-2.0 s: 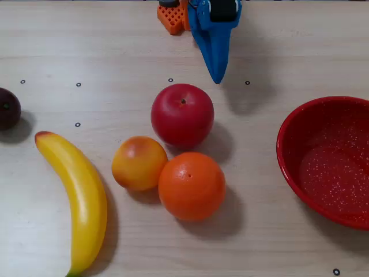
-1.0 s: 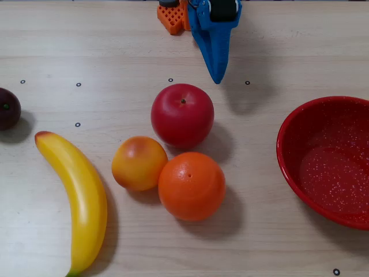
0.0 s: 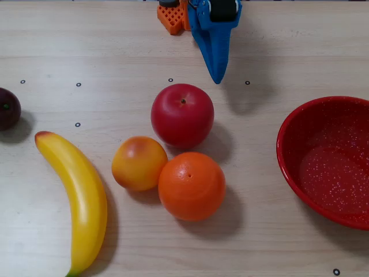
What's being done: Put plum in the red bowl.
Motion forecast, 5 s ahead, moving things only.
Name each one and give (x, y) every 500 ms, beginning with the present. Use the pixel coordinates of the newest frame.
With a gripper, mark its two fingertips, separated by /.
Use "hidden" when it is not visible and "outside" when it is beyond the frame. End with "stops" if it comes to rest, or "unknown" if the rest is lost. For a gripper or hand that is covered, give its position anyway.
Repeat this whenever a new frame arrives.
blue robot gripper: (216, 81)/(218, 83) (216, 81)/(218, 83) (184, 70)/(185, 72) (147, 56)/(148, 57) (109, 44)/(111, 46) (44, 38)/(50, 40) (1, 54)/(7, 55) (2, 52)/(1, 73) (3, 56)/(0, 95) (9, 66)/(0, 114) (6, 75)/(0, 127)

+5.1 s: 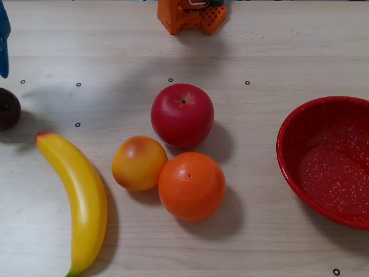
dark purple plum: (1, 109) (1, 109) (1, 109) (1, 109) (1, 109) (5, 105) (9, 89) (68, 74) (225, 70) (314, 71) (352, 125)
blue robot gripper: (5, 77)/(0, 130) (3, 82)/(0, 135) (4, 88)/(0, 140) (5, 91)/(0, 137) (6, 93)/(0, 133) (11, 89)/(4, 126) (16, 72)/(7, 112) (68, 56)/(76, 96) (204, 52)/(256, 85) (286, 60)/(351, 83) (326, 118)/(368, 128)

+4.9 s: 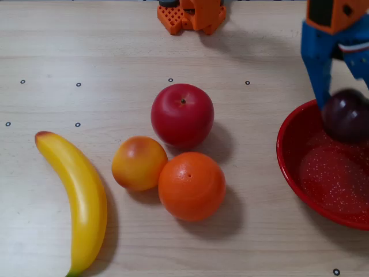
dark purple plum: (350, 115) (362, 162) (349, 170) (354, 179) (358, 188) (362, 195) stops
blue robot gripper: (323, 109)/(368, 119) (337, 157)/(368, 163) (324, 166)/(368, 171) (309, 117)/(341, 120) (295, 69)/(313, 69) (272, 30)/(278, 27) (214, 24)/(216, 25) (185, 35)/(186, 37) (180, 57)/(180, 59) (181, 78)/(181, 80) (182, 80)/(182, 82)

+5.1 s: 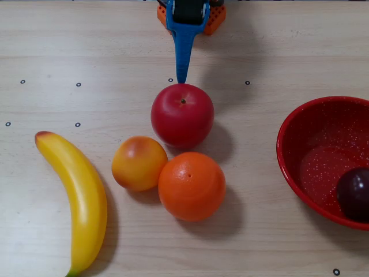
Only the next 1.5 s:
blue robot gripper: (182, 81)/(182, 83) (185, 81)/(185, 83) (189, 82)/(189, 84) (189, 82)/(189, 84)

